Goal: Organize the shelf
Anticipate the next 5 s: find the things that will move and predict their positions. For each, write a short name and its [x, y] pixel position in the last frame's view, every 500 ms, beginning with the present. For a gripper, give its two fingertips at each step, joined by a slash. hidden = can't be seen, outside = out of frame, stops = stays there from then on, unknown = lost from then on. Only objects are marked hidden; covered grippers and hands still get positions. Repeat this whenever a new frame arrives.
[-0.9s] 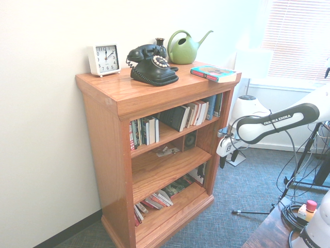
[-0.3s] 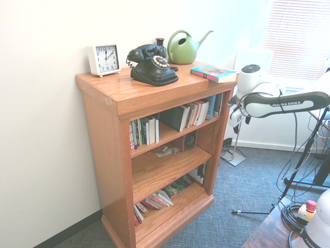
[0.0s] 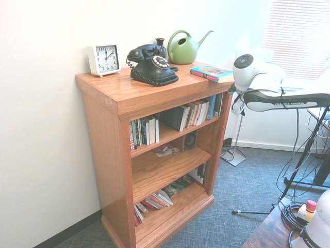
teal and red book: [213, 74] [213, 74] [213, 74] [213, 74] [213, 74] [213, 74] [214, 73] [222, 67] [233, 68] [225, 92] [211, 117]
robot gripper: [239, 117]/[250, 106] [235, 98]/[242, 80] [231, 90]/[237, 71] [228, 85]/[234, 68] [228, 86]/[234, 70] [228, 85]/[233, 73] [229, 80]/[232, 73] [236, 76]/[239, 70] [241, 82]/[246, 78] [233, 107]/[237, 104] [220, 132]/[224, 129]

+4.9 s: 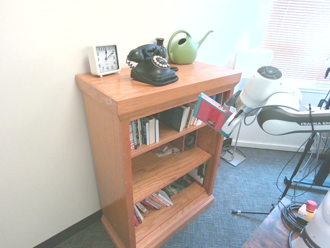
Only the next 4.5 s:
teal and red book: [214, 115] [199, 123] [187, 131] [177, 131] [169, 129] [163, 126] [158, 126] stops
robot gripper: [223, 130]/[227, 127] [210, 139]/[214, 137] [198, 147]/[203, 145] [187, 147]/[191, 144] [178, 144]/[182, 141] [171, 141]/[176, 139] [167, 140]/[171, 138] [165, 140]/[170, 138] [164, 140]/[171, 137] [160, 141]/[174, 135]

